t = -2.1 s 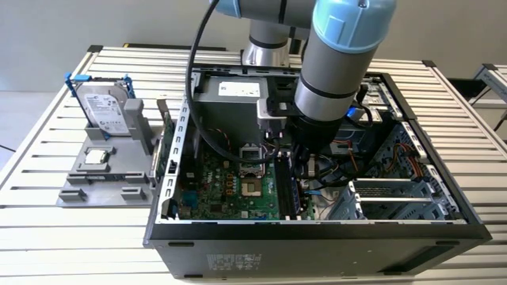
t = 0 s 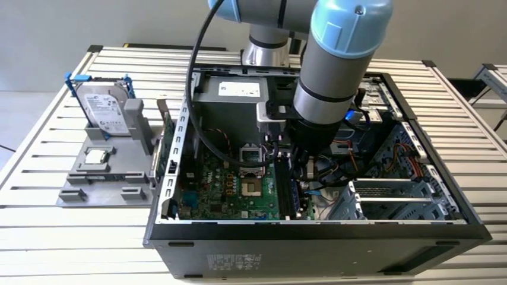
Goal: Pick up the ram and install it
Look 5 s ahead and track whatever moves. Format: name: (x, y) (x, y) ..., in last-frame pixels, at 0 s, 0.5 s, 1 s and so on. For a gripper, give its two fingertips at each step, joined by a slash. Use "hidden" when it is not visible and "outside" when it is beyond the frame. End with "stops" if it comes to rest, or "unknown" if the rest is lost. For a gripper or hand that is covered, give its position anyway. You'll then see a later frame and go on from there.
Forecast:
gripper: (295, 177)/(295, 177) (295, 177)/(295, 177) (296, 175)/(296, 175) (296, 174)/(296, 174) (297, 173)/(297, 173) (297, 171)/(297, 171) (298, 170)/(298, 170) (298, 168)/(298, 168) (299, 166)/(299, 166) stops

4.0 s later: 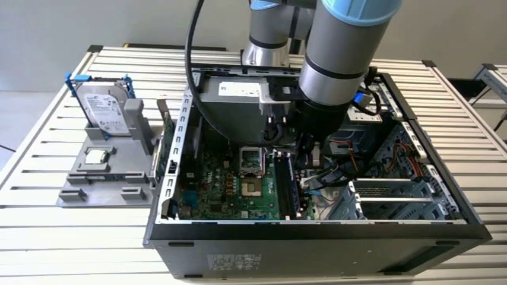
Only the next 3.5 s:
gripper: (299, 166)/(299, 166) (300, 165)/(300, 165) (300, 163)/(300, 163) (301, 161)/(301, 161) (302, 159)/(302, 159) (302, 157)/(302, 157) stops

